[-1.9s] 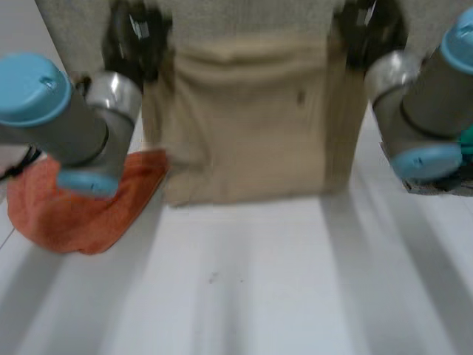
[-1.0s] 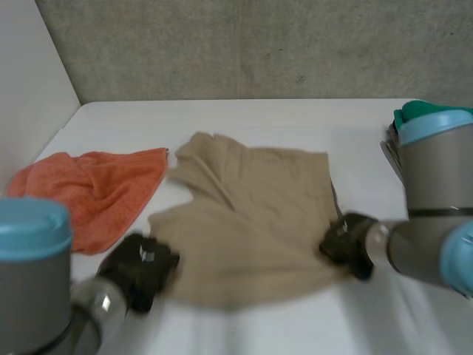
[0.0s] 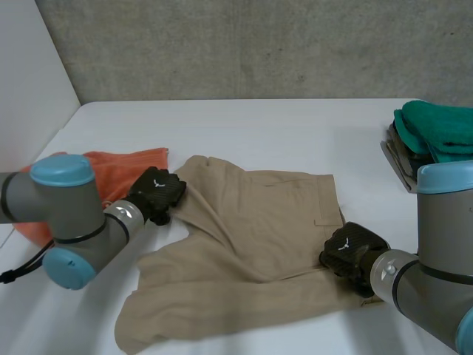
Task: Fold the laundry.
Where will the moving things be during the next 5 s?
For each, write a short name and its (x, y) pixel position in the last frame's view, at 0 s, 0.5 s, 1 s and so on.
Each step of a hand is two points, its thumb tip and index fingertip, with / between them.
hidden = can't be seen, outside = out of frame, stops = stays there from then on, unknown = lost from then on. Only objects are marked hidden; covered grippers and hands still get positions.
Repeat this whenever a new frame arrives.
khaki shorts: (238, 255) (238, 253) (239, 249) (244, 255) (249, 254) (252, 234) (256, 213) (262, 202) (265, 206) (258, 218) (253, 223)
left robot hand: (169, 216)/(183, 196) (156, 220)/(173, 192) (148, 284)/(172, 245) (145, 312)/(173, 271) (146, 286)/(172, 248) (151, 253)/(172, 219) (156, 220)/(172, 189) (148, 199)/(164, 148) (172, 173)/(189, 94) (220, 178)/(234, 98) (214, 257)/(222, 197)
right robot hand: (353, 287)/(324, 263) (352, 282)/(322, 256) (351, 274)/(322, 247) (355, 270)/(328, 243) (358, 264)/(334, 237) (356, 248)/(336, 220) (354, 232)/(337, 203) (297, 240)/(272, 211) (264, 223)/(234, 172) (300, 194)/(274, 119) (297, 242)/(276, 188)

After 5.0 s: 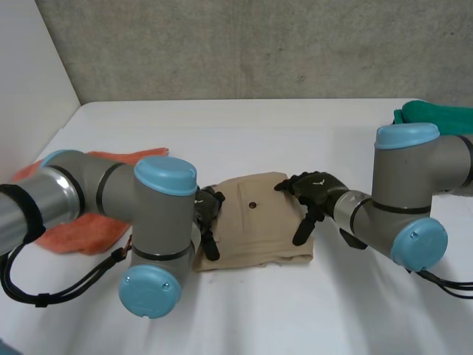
khaki shorts: (253, 223) (252, 220) (259, 203) (319, 130) (442, 94) (440, 110) (440, 120) stops
orange towel: (85, 198) (85, 198) (85, 198) (85, 198) (85, 198) (85, 198) (86, 198) (88, 198) (93, 173) (227, 214) (260, 228)
left robot hand: (214, 257)/(222, 197) (236, 235)/(280, 165) (254, 214)/(324, 131) (254, 195)/(316, 99) (259, 177)/(327, 79) (262, 170)/(331, 65) (240, 129)/(296, 18) (125, 171)/(152, 106) (64, 145)/(72, 111) (206, 228)/(225, 171) (195, 214)/(221, 151)
right robot hand: (297, 242)/(276, 188) (277, 241)/(262, 184) (267, 221)/(258, 163) (319, 135)/(307, 92) (414, 100)/(386, 92) outside outside outside (334, 223)/(300, 174) (357, 208)/(328, 157) (353, 210)/(325, 160)

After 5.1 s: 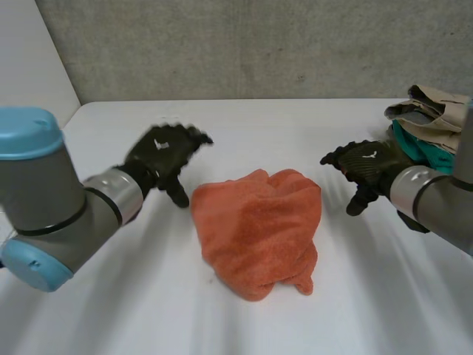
orange towel: (260, 228) (239, 161) (218, 95) (201, 206) (201, 206) (215, 194) (230, 182) (244, 170) (251, 162) (266, 174) (226, 81)
left robot hand: (184, 204)/(211, 141) (178, 180)/(196, 133) (173, 155)/(181, 126) (151, 237)/(166, 176) (58, 216)/(71, 163) (85, 232)/(100, 183) (113, 248)/(129, 203) (140, 264)/(157, 223) (146, 234)/(156, 206) (98, 155)/(101, 142) outside
right robot hand: (351, 212)/(322, 162) (340, 170)/(317, 131) (329, 129)/(312, 100) (340, 247)/(307, 195) (294, 228)/(255, 185) (294, 186)/(261, 147) (294, 145)/(266, 109) (294, 104)/(272, 72) (301, 94)/(281, 64) (344, 129)/(324, 106) outside

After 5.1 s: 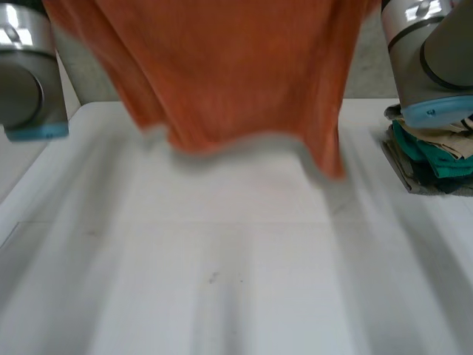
orange towel: (218, 63) (233, 154) (251, 179) (253, 182) (253, 182) (256, 180) (257, 187) (256, 199) (255, 212) (255, 217) (253, 205)
left robot hand: outside (121, 186)/(128, 161) (108, 219)/(120, 179) (128, 238)/(140, 195) (147, 226)/(161, 185) (131, 209)/(141, 182) (126, 206)/(137, 183) (129, 213)/(143, 187) (132, 219)/(149, 191) (133, 221)/(152, 191) (130, 211)/(147, 180)
right robot hand: outside (346, 185)/(326, 157) (378, 221)/(369, 201) (384, 217)/(372, 189) (380, 234)/(364, 203) (395, 227)/(379, 206) (398, 228)/(380, 205) (394, 234)/(372, 202) (390, 239)/(365, 199) (378, 244)/(356, 196) (366, 233)/(352, 181)

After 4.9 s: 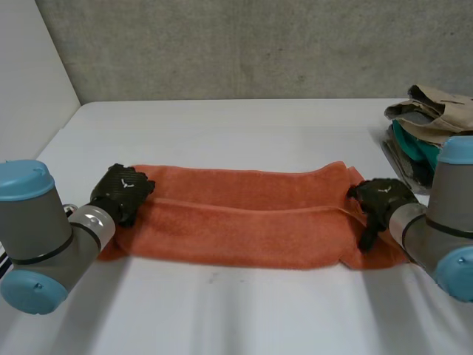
orange towel: (255, 217) (247, 156) (240, 95) (230, 131) (225, 176) (225, 177) (226, 177) (227, 177) (227, 179) stops
left robot hand: (134, 220)/(152, 189) (115, 175)/(128, 146) (97, 129)/(104, 104) (87, 169)/(98, 141) (95, 221)/(109, 183) (87, 231)/(101, 198) (91, 218)/(105, 186) (91, 205)/(102, 178) (76, 215)/(91, 186) (81, 220)/(97, 193) (92, 200)/(103, 180)
right robot hand: (364, 247)/(350, 194) (373, 175)/(359, 132) (381, 103)/(369, 69) (371, 149)/(359, 122) (362, 202)/(348, 177) (360, 209)/(347, 185) (360, 215)/(345, 190) (362, 218)/(345, 192) (368, 223)/(346, 196) (367, 229)/(345, 201) (364, 233)/(343, 205)

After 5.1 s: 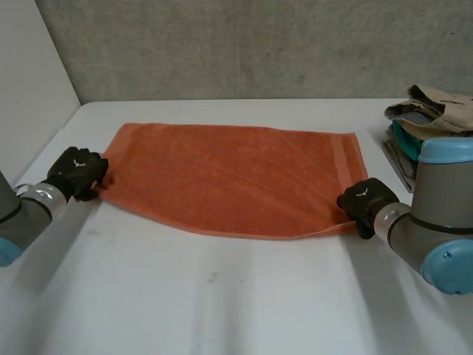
orange towel: (229, 180) (229, 183) (240, 216) (249, 205) (259, 199) (270, 194) (255, 194) (240, 201) (242, 202) (253, 205) (270, 209)
left robot hand: (95, 195)/(103, 176) (77, 211)/(89, 189) (73, 212)/(91, 185) (101, 179)/(118, 142) (115, 178)/(131, 128) (129, 177)/(143, 114) (115, 172)/(129, 104) (168, 175)/(189, 108) (225, 195)/(243, 137) (170, 191)/(184, 136) (218, 206)/(224, 148)
right robot hand: (364, 234)/(342, 206) (372, 237)/(349, 212) (396, 237)/(370, 211) (397, 202)/(380, 177) (414, 203)/(399, 175) (432, 203)/(418, 174) (262, 169)/(231, 138) (257, 217)/(225, 162) (310, 241)/(293, 198) (331, 230)/(310, 197) (348, 234)/(328, 201)

